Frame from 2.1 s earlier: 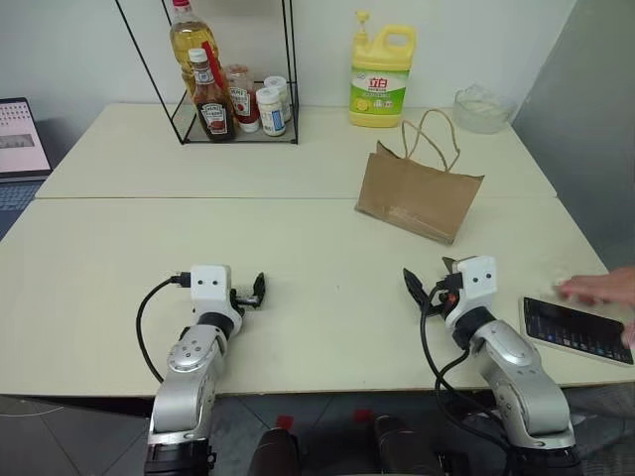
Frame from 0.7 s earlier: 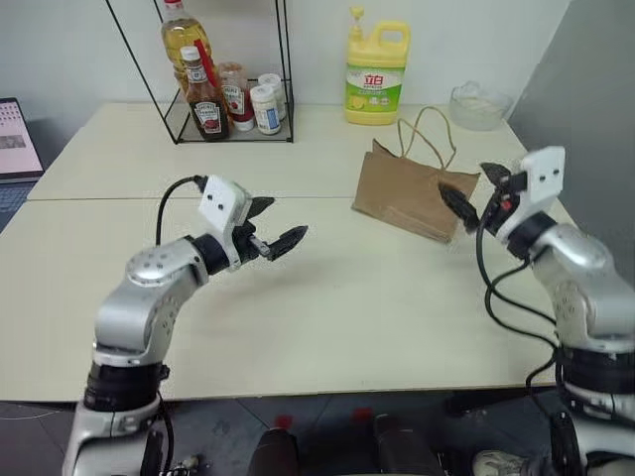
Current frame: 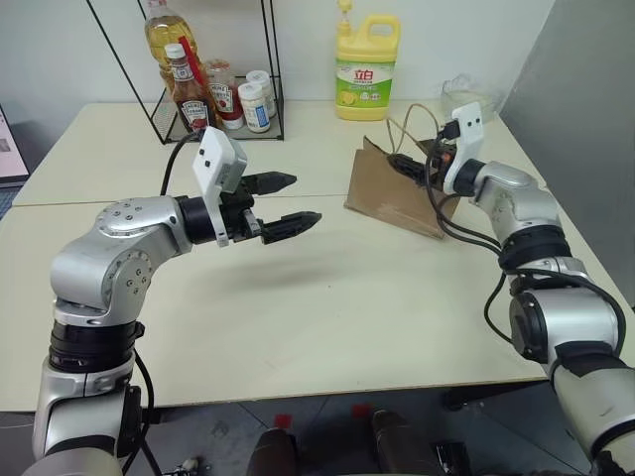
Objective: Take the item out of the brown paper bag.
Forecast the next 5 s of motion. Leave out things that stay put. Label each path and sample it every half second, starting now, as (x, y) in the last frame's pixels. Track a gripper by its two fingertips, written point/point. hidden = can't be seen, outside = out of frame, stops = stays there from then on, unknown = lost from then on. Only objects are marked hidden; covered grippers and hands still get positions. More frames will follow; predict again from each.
brown paper bag: (404, 188) (404, 188) (400, 188) (364, 197) (319, 209) (300, 218) (302, 221) (303, 225) (308, 228) (312, 231) (314, 257)
left gripper: (321, 215)/(297, 178) (323, 211)/(297, 176) (323, 210)/(296, 175) (305, 223)/(273, 192) (283, 241)/(245, 214) (274, 250)/(232, 225) (273, 251)/(232, 225) (273, 240)/(237, 212) (273, 224)/(253, 191) (284, 215)/(283, 180) (307, 247)/(308, 206)
right gripper: (387, 157)/(417, 142) (374, 147)/(399, 137) (387, 145)/(390, 141) (346, 155)/(348, 151) (296, 167)/(299, 163) (277, 181)/(281, 171) (286, 196)/(295, 168) (326, 198)/(339, 162) (360, 218)/(371, 193) (385, 238)/(394, 229) (404, 247)/(413, 245)

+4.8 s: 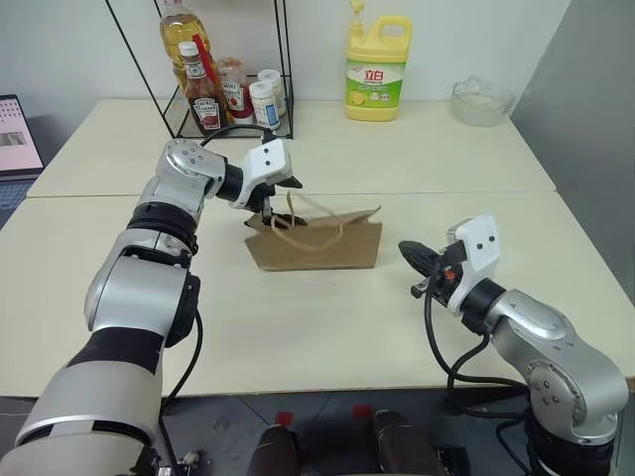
brown paper bag: (315, 239) (314, 284) (316, 293) (316, 295) (319, 295) (319, 295) (320, 290) (320, 283) (320, 276) stops
left gripper: (307, 223)/(303, 186) (307, 282)/(316, 236) (288, 313)/(316, 263) (293, 353)/(327, 308) (298, 374)/(332, 332) (318, 365)/(334, 345) (329, 341)/(333, 336) (333, 322)/(335, 317) (337, 302)/(338, 297) (341, 298)/(342, 294) (342, 297)/(343, 293)
right gripper: (399, 245)/(408, 243) (413, 251)/(420, 249) (414, 278)/(419, 275) (407, 313)/(412, 311) (406, 324)/(411, 321) (410, 340)/(414, 337) (398, 348)/(403, 356) (379, 350)/(386, 376) (360, 353)/(369, 397) (342, 336)/(348, 377) (331, 332)/(338, 366)

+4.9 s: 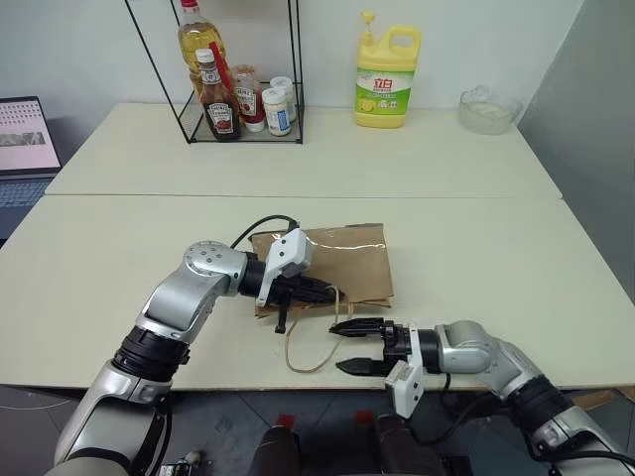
brown paper bag: (322, 274) (322, 274) (323, 269) (323, 265) (324, 258) (327, 248) (329, 240) (329, 238) (330, 236) (331, 238) (333, 247)
left gripper: (342, 297)/(343, 294) (340, 297)/(341, 293) (343, 285)/(343, 281) (345, 274)/(345, 270) (346, 239)/(346, 235) (342, 184)/(342, 180) (339, 163)/(338, 159) (337, 161)/(337, 157) stops
right gripper: (328, 330)/(335, 364) (341, 339)/(347, 372) (335, 338)/(339, 360) (329, 338)/(330, 347) (327, 336)/(328, 339) (341, 330)/(341, 340) (361, 308)/(362, 335) (338, 276)/(340, 290) (315, 244)/(317, 245) (308, 235)/(312, 227) (320, 255)/(323, 236)

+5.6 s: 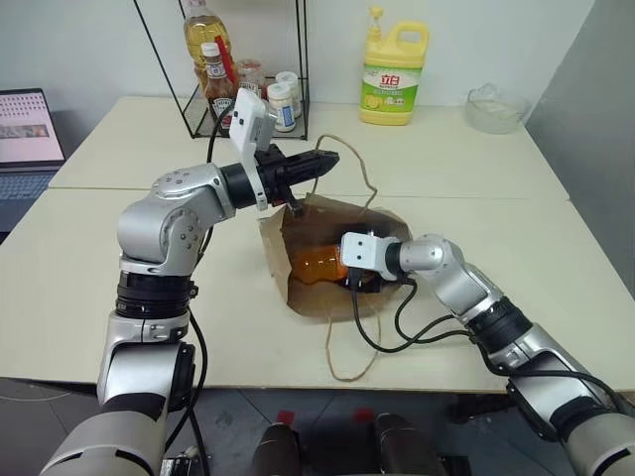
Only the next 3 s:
brown paper bag: (334, 257) (339, 250) (339, 227) (336, 227) (335, 223) (333, 219) (330, 215)
orange soda bottle: (333, 263) (343, 254) (356, 237) (484, 186) (477, 205) (470, 223) (462, 237)
left gripper: (339, 159)/(338, 155) (338, 158)/(337, 154) (333, 146)/(332, 142) (329, 158)/(328, 154) (323, 153)/(310, 143) (317, 148)/(292, 133) (289, 143)/(254, 125)
right gripper: (334, 280)/(335, 248) (343, 272)/(344, 238) (361, 266)/(376, 217) (467, 208)/(502, 185) (454, 215)/(492, 193) (441, 222)/(481, 200) (433, 243)/(476, 224)

